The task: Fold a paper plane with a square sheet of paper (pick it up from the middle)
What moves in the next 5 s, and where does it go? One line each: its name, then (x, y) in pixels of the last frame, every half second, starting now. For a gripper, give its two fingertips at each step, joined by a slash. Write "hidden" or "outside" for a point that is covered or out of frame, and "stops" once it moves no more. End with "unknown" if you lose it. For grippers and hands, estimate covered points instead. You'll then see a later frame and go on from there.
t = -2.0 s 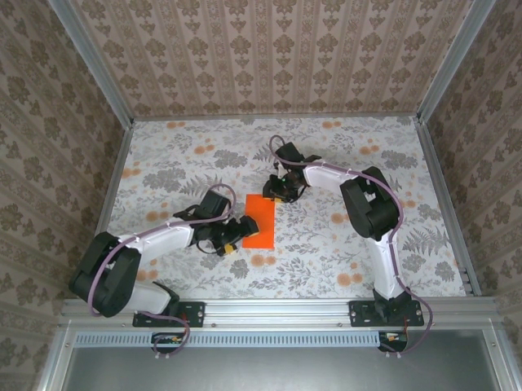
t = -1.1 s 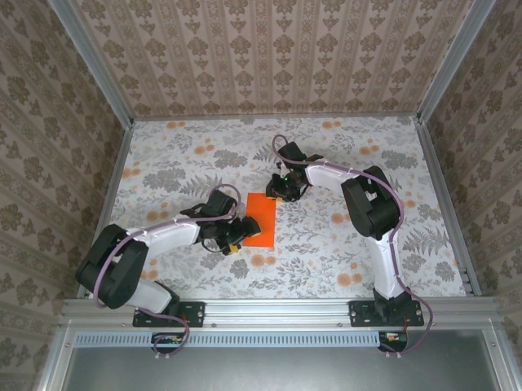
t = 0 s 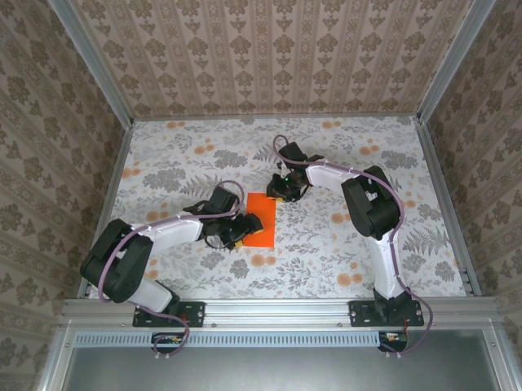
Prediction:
robot's left gripper: (245, 241)/(260, 230) (249, 235)/(260, 228) (249, 236)/(255, 232) (251, 234)/(258, 229) (260, 228)/(267, 221) (258, 225)/(268, 217) (260, 223)/(268, 215) (261, 225)/(269, 216) (262, 225)/(270, 215) (262, 226)/(267, 219) (270, 216)/(275, 210)
robot's right gripper: (269, 197)/(274, 199) (268, 197)/(273, 199) (268, 205)/(271, 206) (266, 220)/(267, 221) (266, 220)/(267, 221) (266, 213)/(273, 216) (271, 210)/(275, 212) (272, 213)/(277, 216) stops

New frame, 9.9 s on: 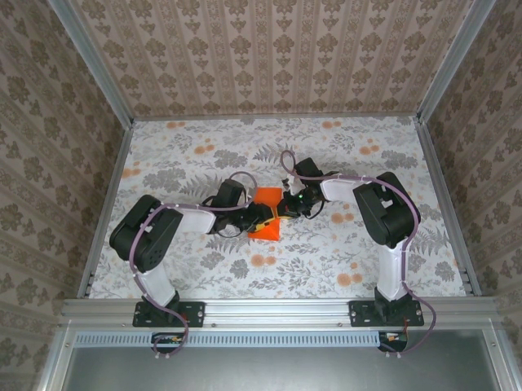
robot's left gripper: (268, 223)/(273, 218) (266, 225)/(272, 219) (266, 225)/(271, 221) (265, 226)/(269, 222) (265, 226)/(269, 223) (263, 223)/(267, 220) (263, 216)/(268, 213) (258, 219)/(261, 217) stops
robot's right gripper: (277, 216)/(277, 216) (277, 216)/(277, 216) (276, 216)/(278, 216) (279, 209)/(281, 209) (274, 214)/(275, 214) (274, 216)/(275, 216) (274, 216)/(275, 216) (274, 215)/(275, 216) (271, 211)/(271, 211) (266, 231)/(266, 231) (269, 232)/(269, 232)

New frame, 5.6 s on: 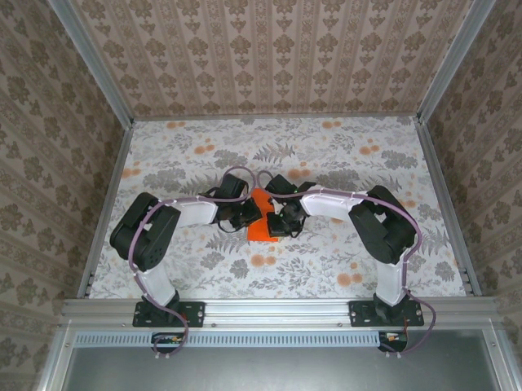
robot's left gripper: (257, 219)/(259, 218) (257, 219)/(259, 218) (258, 219)/(259, 218) (258, 219)/(258, 218) (259, 218)/(259, 218) (259, 217)/(260, 216) (268, 221)/(270, 221) (266, 221)/(267, 221) (244, 209)/(245, 209) (255, 209)/(255, 208) (258, 219)/(258, 219)

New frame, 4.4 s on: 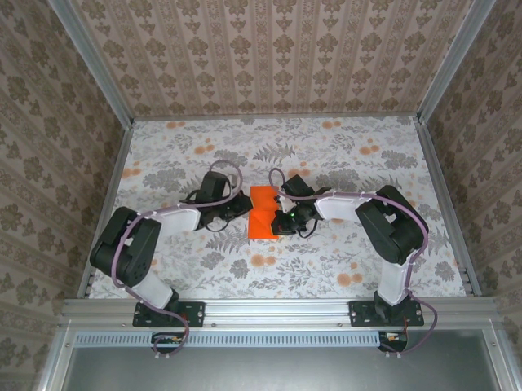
orange paper sheet: (264, 213) (264, 213) (262, 213) (262, 213) (262, 213) (262, 212) (263, 211) (263, 210) (263, 210) (260, 205) (233, 187)
robot's left gripper: (251, 205)/(251, 205) (258, 219)/(258, 219) (256, 218)/(256, 218) (256, 218)/(256, 218) (241, 200)/(253, 192) (226, 211)/(246, 198) (239, 216)/(257, 204) (251, 215)/(263, 207) (259, 211)/(265, 208) (259, 207)/(260, 207) (233, 180)/(233, 180)
robot's right gripper: (273, 234)/(274, 234) (271, 233)/(271, 233) (268, 231)/(268, 231) (281, 240)/(281, 240) (274, 207)/(283, 208) (269, 211)/(275, 212) (273, 207)/(273, 207) (276, 207)/(276, 207) (277, 208)/(278, 208) (285, 189)/(300, 195) (310, 178)/(334, 186)

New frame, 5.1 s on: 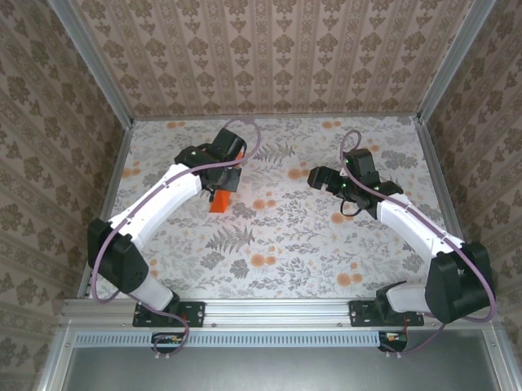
orange paper sheet: (227, 182) (215, 195) (236, 205) (245, 209) (248, 211) (249, 211) (249, 211) (252, 210) (256, 209) (259, 209) (263, 213)
robot's left gripper: (224, 180)/(225, 180) (224, 195)/(224, 196) (250, 211)/(254, 214) (260, 215)/(269, 219) (263, 218)/(277, 220) (265, 219)/(268, 220) (260, 215)/(264, 215) (219, 225)/(242, 215) (227, 225)/(250, 214) (241, 206)/(263, 199) (218, 203)/(240, 194)
robot's right gripper: (312, 178)/(337, 186) (319, 183)/(343, 193) (324, 186)/(348, 196) (324, 187)/(348, 199) (315, 194)/(334, 204) (282, 206)/(285, 207) (273, 210)/(276, 212) (274, 211)/(276, 212) (274, 211)/(276, 212) (274, 210)/(277, 212) (279, 192)/(283, 194)

